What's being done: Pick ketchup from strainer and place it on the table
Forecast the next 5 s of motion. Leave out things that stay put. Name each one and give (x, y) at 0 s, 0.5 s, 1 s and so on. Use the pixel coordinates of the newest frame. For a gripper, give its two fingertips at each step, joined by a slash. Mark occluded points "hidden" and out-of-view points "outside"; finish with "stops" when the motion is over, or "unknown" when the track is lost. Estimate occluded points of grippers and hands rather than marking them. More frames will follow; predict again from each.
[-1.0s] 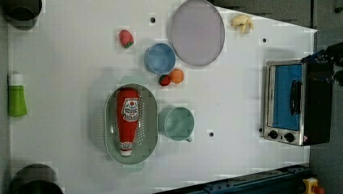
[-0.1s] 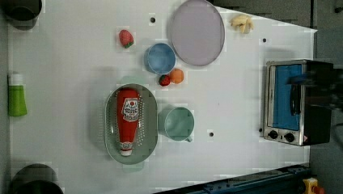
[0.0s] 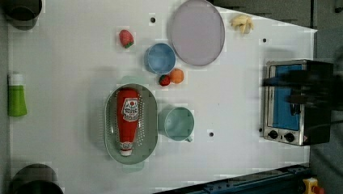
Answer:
red ketchup bottle: (128, 120) (128, 120) (128, 120) (128, 120) (128, 119) (131, 117) (148, 114) (176, 103) (206, 80) (249, 70) (262, 80)
robot gripper: (287, 99)/(303, 101) (168, 119)/(187, 120) (132, 134)/(149, 137) (119, 124)/(138, 124) (117, 121)/(137, 121) (121, 119)/(139, 119) (135, 115)/(155, 118) (160, 102)/(182, 108) (193, 77)/(213, 82) (238, 66)/(255, 72) (251, 76)/(269, 82)

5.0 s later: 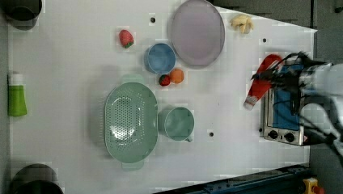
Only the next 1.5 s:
red ketchup bottle: (263, 80) (234, 100) (219, 105) (218, 105)
robot gripper: (252, 77)/(270, 83) (224, 98)/(240, 102) (223, 94)/(239, 103) (269, 85)/(284, 89)

